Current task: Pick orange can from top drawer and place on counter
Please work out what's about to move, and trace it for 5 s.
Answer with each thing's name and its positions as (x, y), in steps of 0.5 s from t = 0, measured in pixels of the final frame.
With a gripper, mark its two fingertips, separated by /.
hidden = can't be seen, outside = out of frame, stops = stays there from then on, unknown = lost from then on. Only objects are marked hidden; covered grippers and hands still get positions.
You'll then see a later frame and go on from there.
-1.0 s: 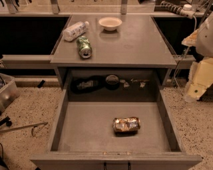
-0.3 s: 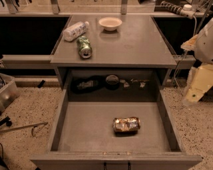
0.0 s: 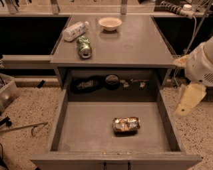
crumpled orange can: (126, 125) (126, 125) (126, 125) (126, 125) (126, 125) (126, 125) (125, 126) (125, 126) (124, 126) (133, 113) (138, 99)
robot gripper with yellow fingers: (179, 116)/(174, 62) (158, 136)/(158, 88) (145, 142)/(147, 97) (143, 141)/(146, 98) (134, 141)/(138, 101) (126, 141)/(131, 106) (122, 144)/(128, 113) (121, 140)/(126, 116) (121, 136)/(123, 119) (129, 124)/(132, 106) (135, 112)/(138, 92)

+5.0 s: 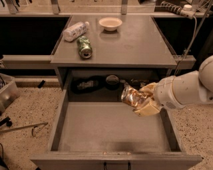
crumpled orange can: (138, 99) (136, 93) (125, 75) (113, 50) (106, 34) (106, 34) (107, 33) (120, 39) (126, 43) stops
robot gripper with yellow fingers: (135, 112)/(138, 92) (133, 106)/(136, 86) (122, 88)/(126, 67) (110, 64)/(115, 45) (103, 47)/(110, 30) (103, 47)/(109, 30) (104, 45)/(111, 30) (116, 49)/(123, 36) (122, 52)/(128, 40) stops

